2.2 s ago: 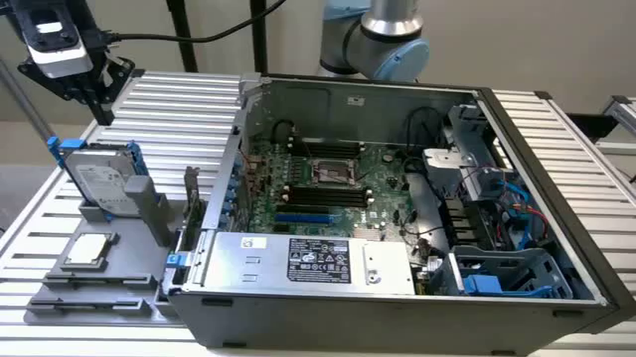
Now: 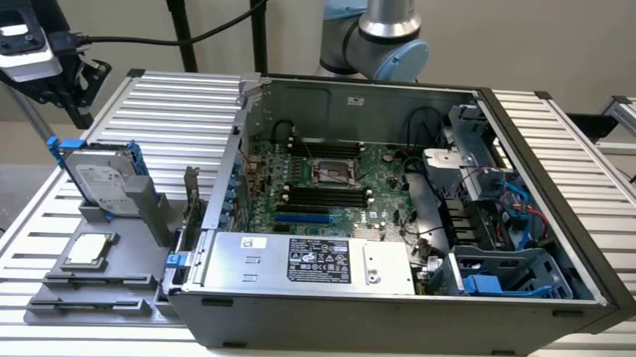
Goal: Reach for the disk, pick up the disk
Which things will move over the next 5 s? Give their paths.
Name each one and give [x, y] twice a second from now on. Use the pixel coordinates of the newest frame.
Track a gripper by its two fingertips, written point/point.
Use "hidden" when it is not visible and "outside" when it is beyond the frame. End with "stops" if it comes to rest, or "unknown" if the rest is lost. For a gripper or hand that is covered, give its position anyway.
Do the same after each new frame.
black robot gripper: [81, 128]/[87, 127] [72, 132]/[78, 131] [65, 135]/[71, 134] stops

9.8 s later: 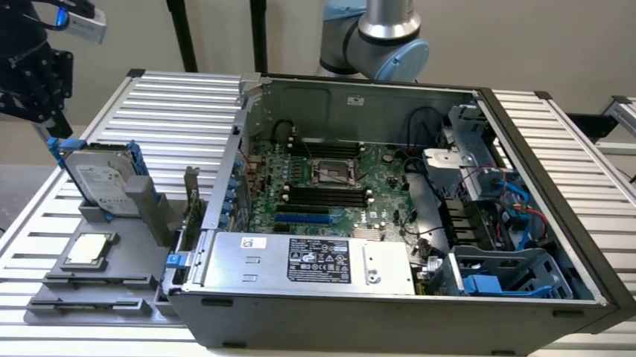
black robot gripper: [63, 138]/[68, 134] [63, 138]/[68, 134] [65, 137]/[70, 133] [67, 136]/[72, 131] [66, 139]/[74, 130] [65, 143]/[77, 128] [63, 147]/[79, 127] [64, 152]/[81, 128] [68, 157]/[84, 134] [71, 161]/[87, 138] [73, 165]/[89, 142]

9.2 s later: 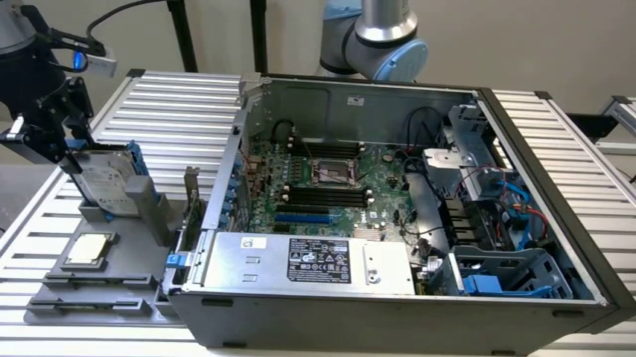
black robot gripper: [77, 174]/[91, 150] [77, 174]/[91, 150] [77, 174]/[91, 150] [77, 174]/[91, 150] [78, 172]/[89, 153] [80, 170]/[87, 157] stops

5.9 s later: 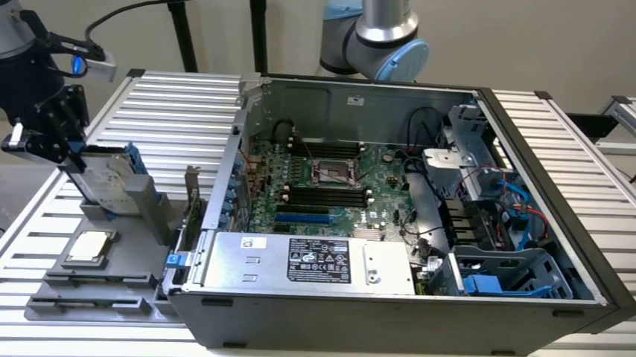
hard disk in blue caddy: [108, 180] [107, 177] [104, 169] [100, 158] [96, 147] [95, 134] [100, 121] [112, 105] [122, 92] [133, 77] [142, 65]
black robot gripper: [78, 173]/[84, 161] [76, 168]/[82, 156] [71, 158]/[77, 147] [65, 147]/[72, 136] [59, 134]/[66, 123] [56, 120]/[63, 109] [59, 104]/[66, 94] [71, 86]/[77, 76] [80, 72]/[87, 62] [92, 55]/[97, 45] [101, 40]/[106, 31]

